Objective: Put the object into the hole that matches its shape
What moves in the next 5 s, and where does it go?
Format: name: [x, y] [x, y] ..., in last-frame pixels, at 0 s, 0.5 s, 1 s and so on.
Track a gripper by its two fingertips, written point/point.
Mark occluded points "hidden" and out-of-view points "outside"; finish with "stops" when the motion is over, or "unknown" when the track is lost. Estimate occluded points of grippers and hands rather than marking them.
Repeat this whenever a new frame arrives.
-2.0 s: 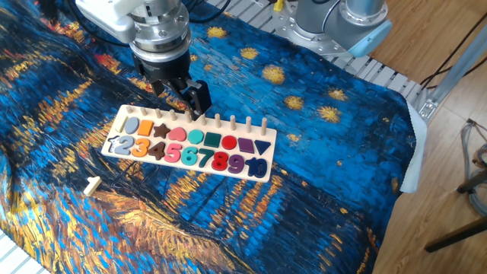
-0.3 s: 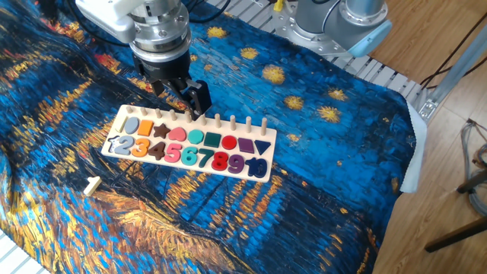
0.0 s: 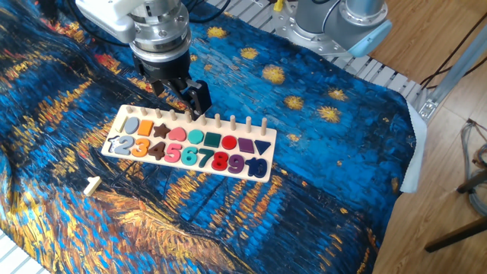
gripper: [195, 114]/[161, 92] [195, 114]/[161, 92] [188, 111]/[168, 97] [176, 109]/[175, 108] [173, 110]/[173, 110] [171, 112]/[171, 112] [171, 112]/[170, 111] [169, 108]/[169, 108] [171, 104]/[169, 103] [173, 102]/[168, 100] [167, 105]/[160, 102]

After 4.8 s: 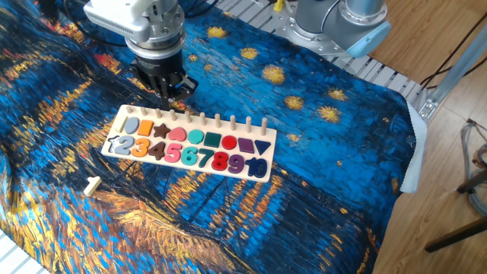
gripper: [170, 104]/[165, 102] [155, 113]/[145, 110] [132, 139]/[120, 137] [127, 149]/[111, 147] [121, 152]/[107, 150] [128, 157]/[108, 153] [122, 165]/[103, 160] [110, 185]/[93, 181] [109, 192]/[91, 186] [103, 191]/[86, 185] [97, 191]/[83, 186]

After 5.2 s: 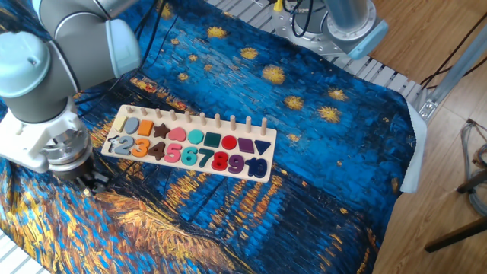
pale yellow number 1 piece: [92, 186] [91, 186] [91, 186] [91, 184] [93, 173] [99, 154] [107, 145] [113, 144] stops
gripper: [96, 192]/[82, 187] [94, 194]/[82, 189] [94, 193]/[86, 189] [92, 190]/[91, 189] [92, 180]/[91, 180] [97, 161]/[96, 161] [106, 149]/[106, 148] [111, 146]/[111, 146] [112, 146]/[111, 146] [113, 149]/[109, 148] [116, 150]/[105, 149]

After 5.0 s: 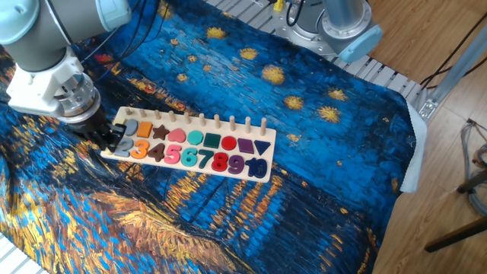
gripper: [116, 150]/[106, 149] [116, 150]/[104, 149] [116, 148]/[104, 147] [107, 147]/[106, 147] [101, 158]/[101, 158] [92, 175]/[92, 175] [100, 168]/[100, 168] [114, 164]/[114, 164] [95, 175]/[95, 175] [93, 179]/[93, 179] [87, 183]/[87, 182]

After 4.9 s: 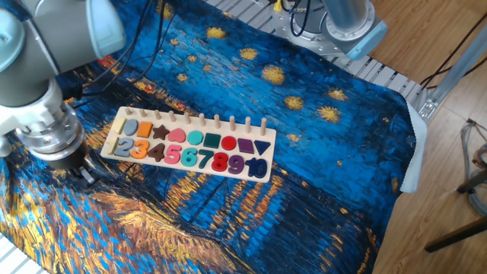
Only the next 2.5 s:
gripper: [88, 183]/[88, 182] [81, 183]/[81, 183] [78, 186]/[78, 186] [101, 170]/[100, 169] [111, 166]/[111, 166] [108, 164]/[108, 164]

